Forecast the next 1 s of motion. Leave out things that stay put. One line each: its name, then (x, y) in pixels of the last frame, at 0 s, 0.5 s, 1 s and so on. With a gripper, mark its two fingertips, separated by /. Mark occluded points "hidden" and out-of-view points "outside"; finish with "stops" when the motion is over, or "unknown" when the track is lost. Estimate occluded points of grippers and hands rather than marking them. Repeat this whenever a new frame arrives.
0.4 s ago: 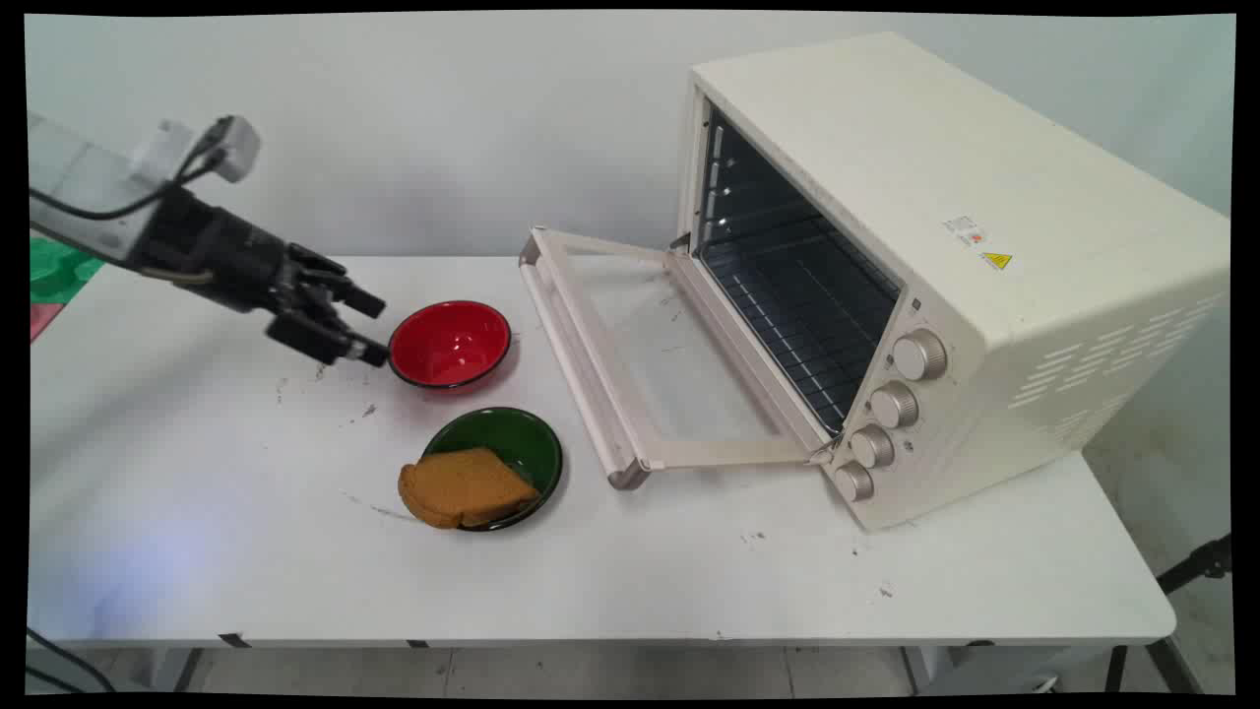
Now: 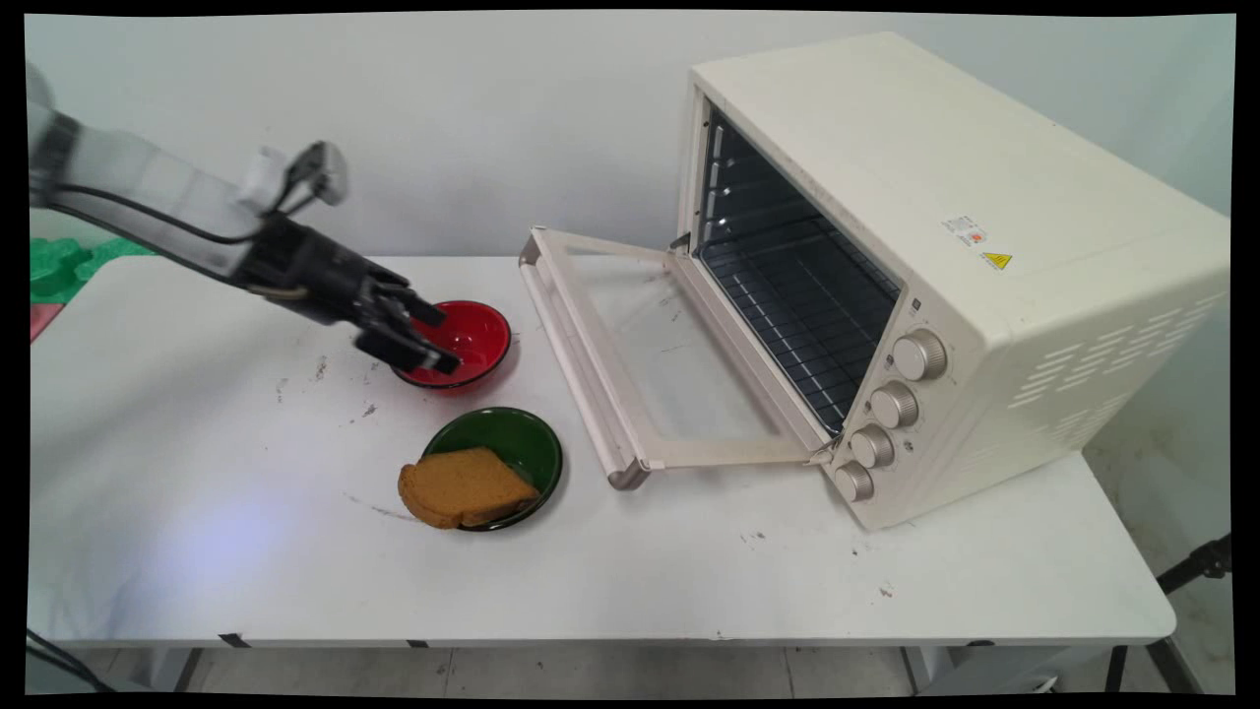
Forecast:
robot gripper: (457, 366)/(443, 319) (526, 378)/(513, 341) (563, 374)/(553, 351)

